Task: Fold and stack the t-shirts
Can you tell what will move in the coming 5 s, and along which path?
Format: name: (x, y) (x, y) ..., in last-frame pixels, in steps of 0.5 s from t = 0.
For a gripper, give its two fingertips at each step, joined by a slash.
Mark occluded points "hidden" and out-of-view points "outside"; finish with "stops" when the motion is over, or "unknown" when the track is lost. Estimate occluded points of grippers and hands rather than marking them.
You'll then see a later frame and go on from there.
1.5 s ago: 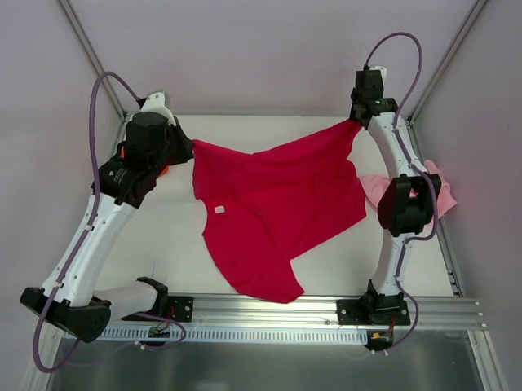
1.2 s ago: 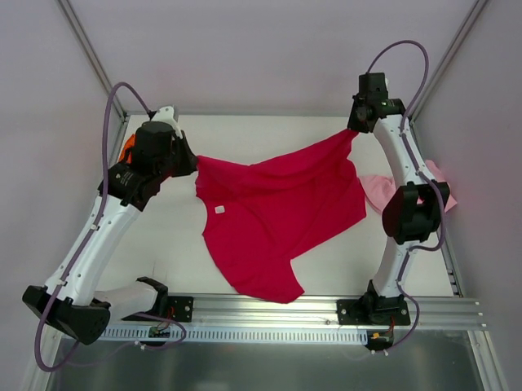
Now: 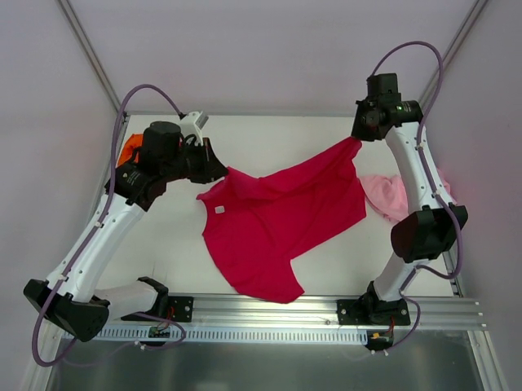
red t-shirt: (280, 213) (282, 225) stops
robot's left gripper: (228, 171)/(229, 171) (229, 200)/(230, 200) (219, 216)/(220, 216) (211, 231)/(212, 231) (213, 235)/(216, 235) (215, 222)/(236, 222) (223, 254)/(239, 254) (225, 273)/(243, 272) (216, 273)/(237, 272) (219, 280)/(240, 279) (234, 273)/(236, 273)
robot's right gripper: (356, 137)/(356, 137) (356, 159)/(356, 159) (368, 170)/(368, 170) (370, 174)/(370, 174) (358, 173)/(364, 173) (344, 186)/(367, 187) (330, 195)/(353, 195) (322, 196)/(344, 195) (320, 189)/(342, 188) (321, 189)/(343, 188) (326, 189)/(348, 188)

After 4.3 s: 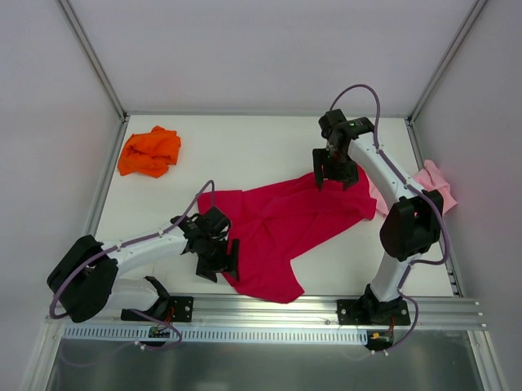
red t-shirt: (282, 226) (282, 226) (281, 225) (279, 224) (276, 220) (273, 217) (272, 216) (275, 210) stops
robot's left gripper: (218, 280)/(238, 279) (230, 275)/(240, 274) (233, 270)/(234, 270) (226, 261)/(227, 261) (214, 249)/(215, 249) (198, 239)/(199, 239) (201, 229)/(202, 229) (206, 214)/(207, 213) (207, 218)/(208, 218) stops
robot's right gripper: (321, 189)/(343, 189) (324, 189)/(346, 188) (326, 194)/(349, 193) (321, 211)/(344, 212) (323, 220)/(345, 221) (326, 224)/(349, 225) (323, 228)/(346, 228) (326, 223)/(350, 224) (313, 237)/(337, 240) (318, 234)/(341, 235) (322, 230)/(345, 230)

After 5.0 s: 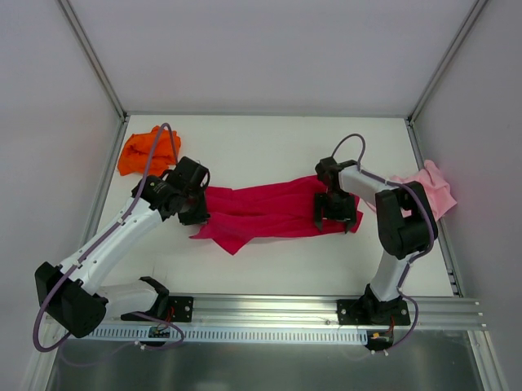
red t-shirt: (273, 211) (272, 210) (272, 210) (265, 208) (262, 205) (262, 201) (265, 194) (267, 190) (271, 191) (276, 200) (281, 208)
robot's left gripper: (205, 221)/(206, 221) (205, 221)/(206, 221) (204, 220)/(205, 220) (209, 212)/(210, 212) (204, 207)/(205, 207) (192, 201)/(193, 201) (195, 198)/(196, 198) (198, 195)/(198, 195) (197, 190)/(198, 190) (200, 186)/(201, 185) (200, 186)/(200, 186)
robot's right gripper: (322, 230)/(345, 230) (328, 221)/(344, 222) (336, 221)/(336, 221) (330, 197)/(330, 197) (337, 189)/(337, 189) (342, 190)/(342, 190) (339, 165)/(339, 165) (337, 162)/(337, 162) (348, 201)/(348, 201) (334, 229)/(354, 232) (343, 221)/(362, 220)

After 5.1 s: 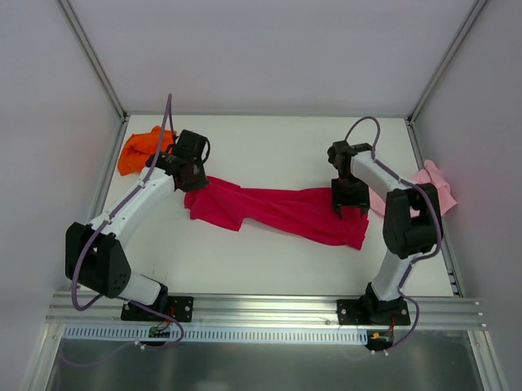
red t-shirt: (282, 210) (282, 210) (281, 210) (278, 209) (276, 203) (274, 191) (274, 187) stops
robot's left gripper: (199, 186)/(200, 186) (197, 188)/(198, 188) (196, 188)/(197, 188) (194, 186)/(194, 186) (192, 187)/(192, 187) (191, 198)/(192, 198) stops
robot's right gripper: (343, 217)/(361, 216) (336, 188)/(353, 188) (333, 201)/(350, 201) (336, 206)/(343, 206) (337, 205)/(337, 205) (334, 158)/(334, 158) (337, 160)/(337, 160) (338, 144)/(338, 144) (331, 154)/(347, 160) (330, 193)/(341, 197) (318, 196)/(330, 200)

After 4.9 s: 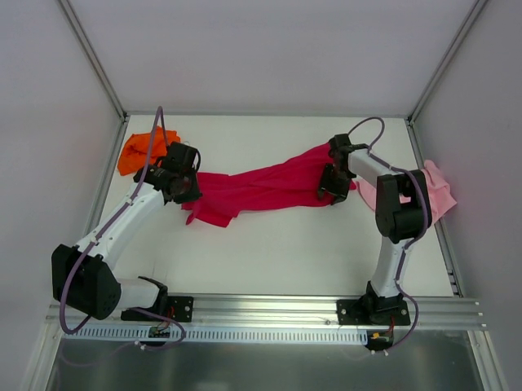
red t-shirt: (276, 183) (274, 183) (265, 186) (258, 187) (256, 184) (260, 182) stops
robot's left gripper: (194, 198)/(195, 198) (194, 198)/(194, 198) (193, 196)/(194, 196) (201, 186)/(201, 186) (188, 182)/(189, 181) (185, 179)/(186, 179) (185, 180)/(186, 180) (180, 179)/(194, 172) (175, 162)/(193, 152) (202, 180)/(214, 174) (217, 198)/(226, 195)
robot's right gripper: (320, 198)/(331, 203) (322, 197)/(322, 197) (316, 188)/(316, 188) (319, 152)/(319, 152) (326, 164)/(326, 164) (328, 157)/(328, 157) (328, 155)/(329, 155) (321, 143)/(340, 150) (324, 154)/(342, 159) (319, 147)/(338, 150) (313, 159)/(327, 162)

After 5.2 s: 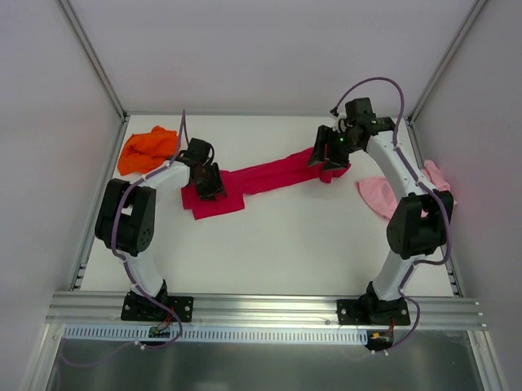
robot's left gripper: (217, 199)/(225, 196) (210, 205)/(218, 202) (206, 209)/(215, 206) stops
robot's right gripper: (308, 165)/(322, 169) (302, 175)/(316, 180) (305, 151)/(320, 154) (334, 144)/(350, 144) (334, 146)/(354, 145) (330, 176)/(347, 176) (324, 180)/(340, 181) (320, 168)/(334, 169) (328, 161)/(328, 161) (344, 133)/(350, 133) (339, 142)/(361, 143)

